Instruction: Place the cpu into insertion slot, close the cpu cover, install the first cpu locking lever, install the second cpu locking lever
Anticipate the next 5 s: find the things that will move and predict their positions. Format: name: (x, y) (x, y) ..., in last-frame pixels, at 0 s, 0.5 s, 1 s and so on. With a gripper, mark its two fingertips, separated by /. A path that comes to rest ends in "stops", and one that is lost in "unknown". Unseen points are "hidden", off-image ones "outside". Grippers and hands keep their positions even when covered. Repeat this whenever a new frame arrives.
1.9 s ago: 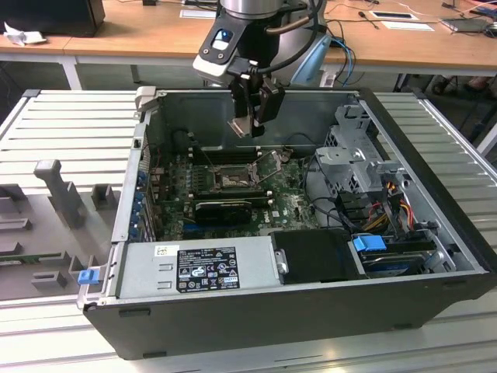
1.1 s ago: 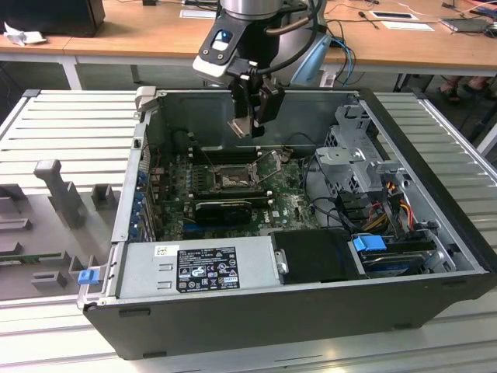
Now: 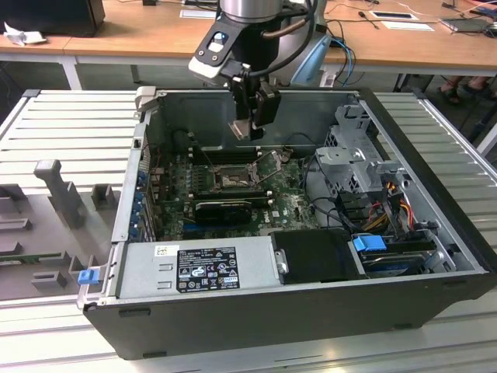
square silver CPU: (245, 128) (245, 130) (245, 131) (245, 134) (245, 136) (245, 138) (245, 140) (245, 142) (245, 143) stops
gripper: (255, 139)/(244, 123) (254, 141)/(244, 125) (254, 143)/(245, 127) (253, 146)/(246, 129) (252, 149)/(246, 133) (252, 150)/(245, 133) (252, 152)/(245, 135) (252, 153)/(245, 137) (251, 155)/(247, 138) stops

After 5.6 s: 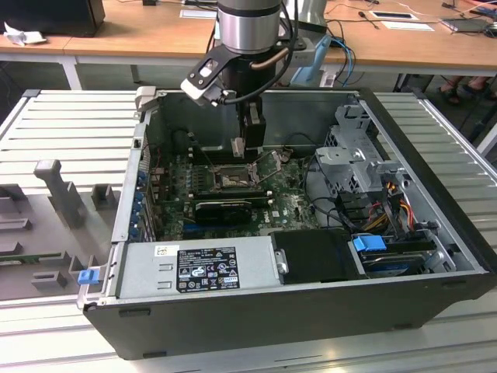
square silver CPU: (245, 147) (245, 148) (245, 149) (245, 149) (244, 151) (244, 153) (244, 155) (244, 158) (243, 160) (243, 163) (243, 165)
gripper: (250, 158)/(247, 141) (250, 159)/(246, 142) (250, 160)/(246, 143) (249, 161)/(246, 144) (249, 162)/(245, 145) (248, 165)/(245, 148) (248, 167)/(245, 150) (247, 169)/(245, 152) (247, 173)/(244, 155) (247, 175)/(244, 158) (246, 177)/(244, 160)

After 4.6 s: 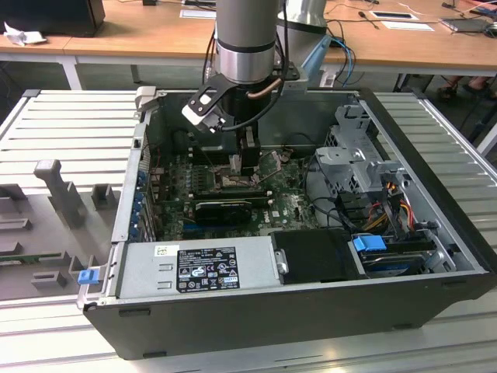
square silver CPU: (243, 164) (243, 166) (242, 167) (241, 168) (241, 167) (240, 167) (240, 167) (238, 168) (237, 169) stops
metal CPU socket cover: (266, 166) (266, 166) (266, 166) (266, 166) (266, 166) (266, 166) (266, 166) (266, 166) (264, 166) (259, 166) (254, 166)
gripper: (247, 175)/(244, 158) (246, 178)/(244, 161) (246, 179)/(243, 162) (244, 179)/(242, 162) (243, 179)/(240, 162) (243, 179)/(240, 162) (242, 179)/(240, 163) (241, 180)/(239, 163) (238, 180)/(236, 164) stops

